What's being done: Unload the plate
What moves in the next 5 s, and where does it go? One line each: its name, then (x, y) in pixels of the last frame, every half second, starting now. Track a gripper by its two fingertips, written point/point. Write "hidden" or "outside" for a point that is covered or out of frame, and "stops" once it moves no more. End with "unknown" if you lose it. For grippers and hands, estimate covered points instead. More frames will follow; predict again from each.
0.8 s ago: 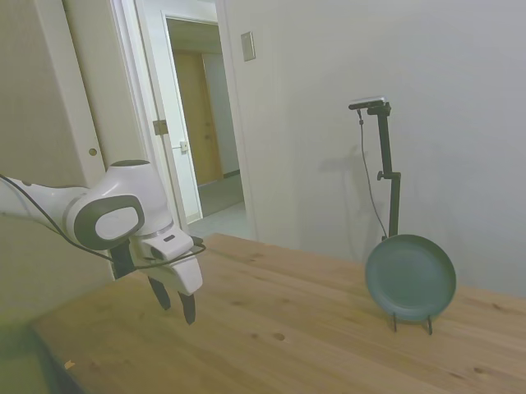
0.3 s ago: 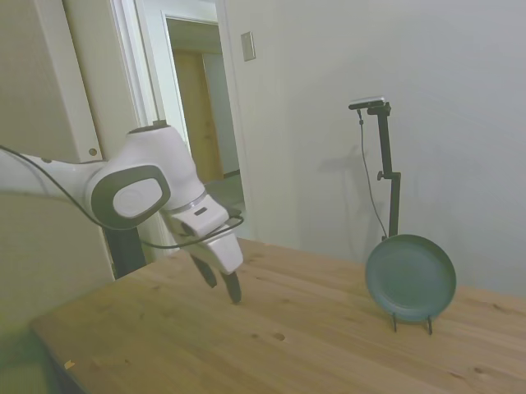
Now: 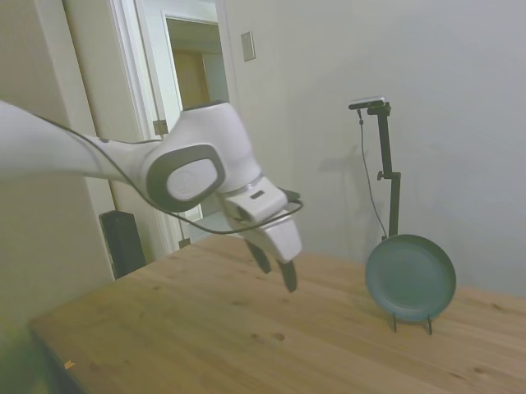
teal plate: (410, 278) (410, 278) (410, 278) (410, 278) (410, 278) (410, 278) (412, 278) (414, 274) (405, 246) (367, 219) (326, 254)
gripper: (298, 288)/(274, 271) (337, 271)/(312, 256) (376, 258)/(349, 244) (384, 256)/(358, 243) (387, 253)/(361, 240) (384, 251)/(365, 242) (383, 252)/(374, 247) (380, 249)/(380, 249) (378, 225)/(378, 225) (339, 172)/(339, 172) (297, 226)/(297, 226)

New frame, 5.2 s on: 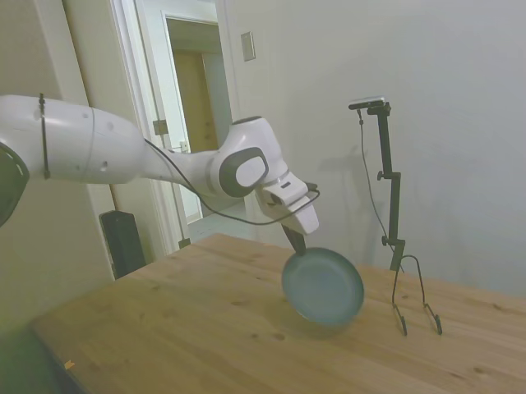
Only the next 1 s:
teal plate: (323, 286) (336, 321) (339, 323)
gripper: (303, 256)/(303, 256) (312, 290)/(312, 290) (317, 295)/(317, 295)

